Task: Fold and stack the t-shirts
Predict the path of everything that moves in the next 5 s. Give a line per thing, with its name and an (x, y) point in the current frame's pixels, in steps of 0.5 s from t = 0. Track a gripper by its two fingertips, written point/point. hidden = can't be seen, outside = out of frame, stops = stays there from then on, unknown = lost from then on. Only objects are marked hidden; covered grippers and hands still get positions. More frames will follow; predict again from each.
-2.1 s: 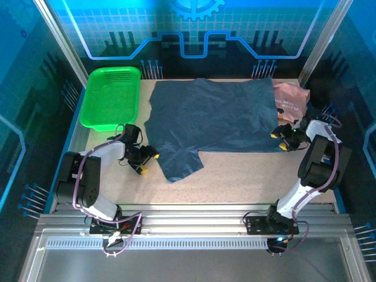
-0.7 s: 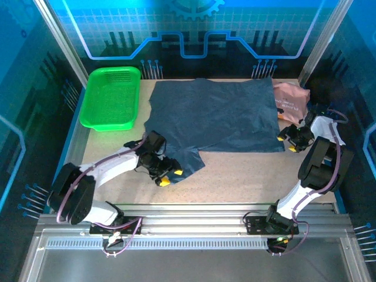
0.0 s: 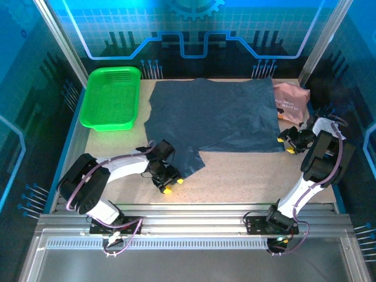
robot's left gripper: (171, 189)/(180, 183) (172, 187)/(172, 187) (173, 172)/(174, 172) (163, 172)/(163, 172) (163, 185)/(173, 178) (164, 185)/(170, 181) (167, 180)/(167, 180) (167, 173)/(167, 173) (164, 186)/(173, 180) (165, 186)/(173, 181) (170, 182)/(170, 182)
robot's right gripper: (279, 141)/(286, 149) (278, 144)/(285, 151) (277, 149)/(282, 154) (280, 150)/(280, 150) (278, 152)/(278, 152) (277, 152)/(277, 152) (272, 155)/(272, 155) (273, 155)/(273, 155) (272, 156)/(272, 156) (271, 156)/(271, 156) (269, 155)/(269, 155)

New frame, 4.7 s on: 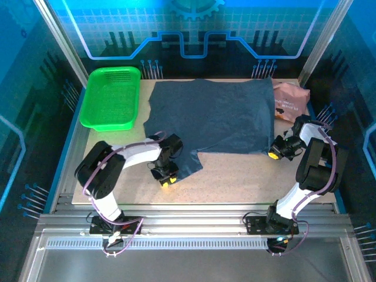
dark blue t-shirt: (207, 122) (207, 121) (203, 131) (200, 137) (200, 135) (201, 129) stops
robot's left gripper: (168, 184)/(172, 181) (173, 173)/(173, 173) (152, 182)/(152, 182) (142, 189)/(142, 189) (143, 151)/(143, 151) (151, 134)/(151, 134) (156, 122)/(156, 122) (157, 120)/(161, 118) (149, 114)/(163, 104) (165, 152)/(175, 144) (168, 151)/(173, 146)
robot's right gripper: (270, 155)/(270, 155) (269, 155)/(269, 155) (273, 162)/(273, 162) (274, 168)/(274, 168) (275, 152)/(275, 152) (274, 148)/(274, 148) (272, 145)/(272, 145) (269, 137)/(271, 139) (272, 121)/(280, 130) (239, 137)/(253, 144) (236, 130)/(250, 134)

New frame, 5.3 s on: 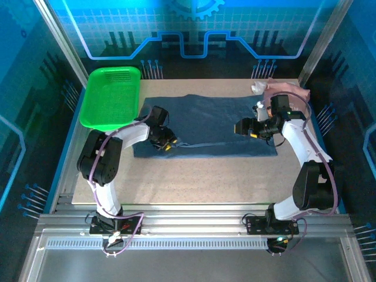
dark blue t-shirt: (203, 127) (203, 127) (203, 127) (204, 126) (204, 126) (204, 126) (204, 126) (204, 126) (204, 126) (206, 133) (207, 149)
robot's left gripper: (170, 146)/(174, 142) (173, 143)/(173, 143) (180, 121)/(180, 121) (185, 120)/(189, 118) (163, 118)/(179, 108) (164, 124)/(166, 123) (173, 118)/(174, 116) (174, 110)/(182, 101) (157, 144)/(160, 141) (144, 160)/(147, 157) (134, 184)/(138, 180)
robot's right gripper: (236, 131)/(250, 134) (236, 131)/(250, 135) (236, 131)/(250, 135) (235, 135)/(249, 140) (234, 138)/(249, 142) (229, 138)/(244, 142) (231, 138)/(245, 142) (232, 138)/(247, 142) (244, 143)/(256, 149) (254, 147)/(266, 150) (256, 166)/(270, 171)

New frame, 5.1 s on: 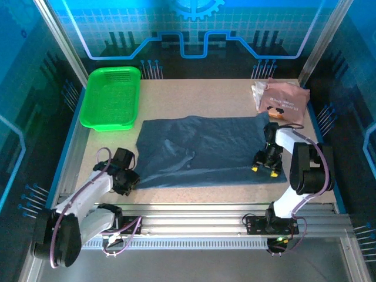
dark blue t-shirt: (207, 153) (207, 153) (206, 153) (206, 153) (206, 153) (208, 154) (211, 156) (214, 158) stops
robot's left gripper: (131, 189)/(135, 183) (140, 121)/(153, 110) (151, 118)/(163, 112) (146, 120)/(157, 115) (150, 124)/(153, 123) (155, 127)/(156, 127) (159, 168)/(169, 167) (156, 140)/(168, 133) (164, 145)/(172, 140) (168, 146)/(174, 142) (171, 140)/(175, 137)
robot's right gripper: (256, 170)/(271, 175) (251, 135)/(271, 141) (256, 116)/(273, 121) (255, 117)/(270, 122) (253, 115)/(269, 120) (252, 111)/(268, 116) (251, 115)/(267, 120) (250, 117)/(266, 122) stops

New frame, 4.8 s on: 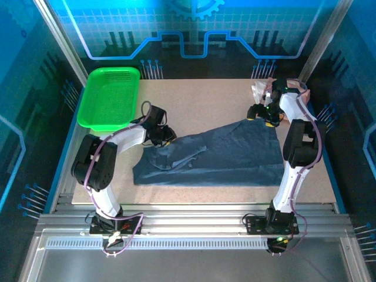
dark blue t-shirt: (215, 158) (215, 157) (214, 157) (213, 156) (211, 155) (209, 155) (208, 154) (208, 152) (207, 150) stops
robot's left gripper: (170, 141)/(174, 138) (172, 141)/(175, 139) (172, 138)/(172, 138) (167, 125)/(167, 125) (148, 124)/(148, 124) (137, 122)/(137, 122) (141, 122)/(141, 122) (143, 112)/(143, 112) (147, 103)/(147, 103) stops
robot's right gripper: (249, 119)/(265, 124) (249, 120)/(265, 125) (253, 121)/(269, 126) (259, 119)/(273, 123) (255, 117)/(269, 120) (253, 114)/(267, 117) (249, 117)/(262, 119) (256, 116)/(258, 116) (257, 111)/(258, 111) stops

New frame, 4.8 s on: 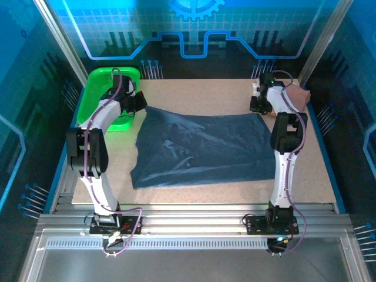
dark blue t-shirt: (205, 149) (205, 149) (205, 149) (206, 149) (209, 157) (211, 160) stops
robot's left gripper: (144, 104)/(145, 104) (146, 102)/(146, 102) (147, 101)/(147, 101) (143, 114)/(143, 114) (145, 145)/(145, 145) (148, 155)/(149, 155) (148, 162)/(148, 162) (144, 169)/(152, 164) (149, 140)/(166, 133) (173, 146)/(184, 146) (173, 147)/(178, 147)
robot's right gripper: (255, 111)/(256, 112) (259, 104)/(259, 104) (259, 105)/(259, 105) (262, 115)/(262, 115) (271, 133)/(271, 133) (273, 141)/(273, 141) (277, 143)/(277, 144) (274, 148)/(285, 153) (258, 128)/(275, 136) (236, 142)/(252, 145) (235, 143)/(251, 146)

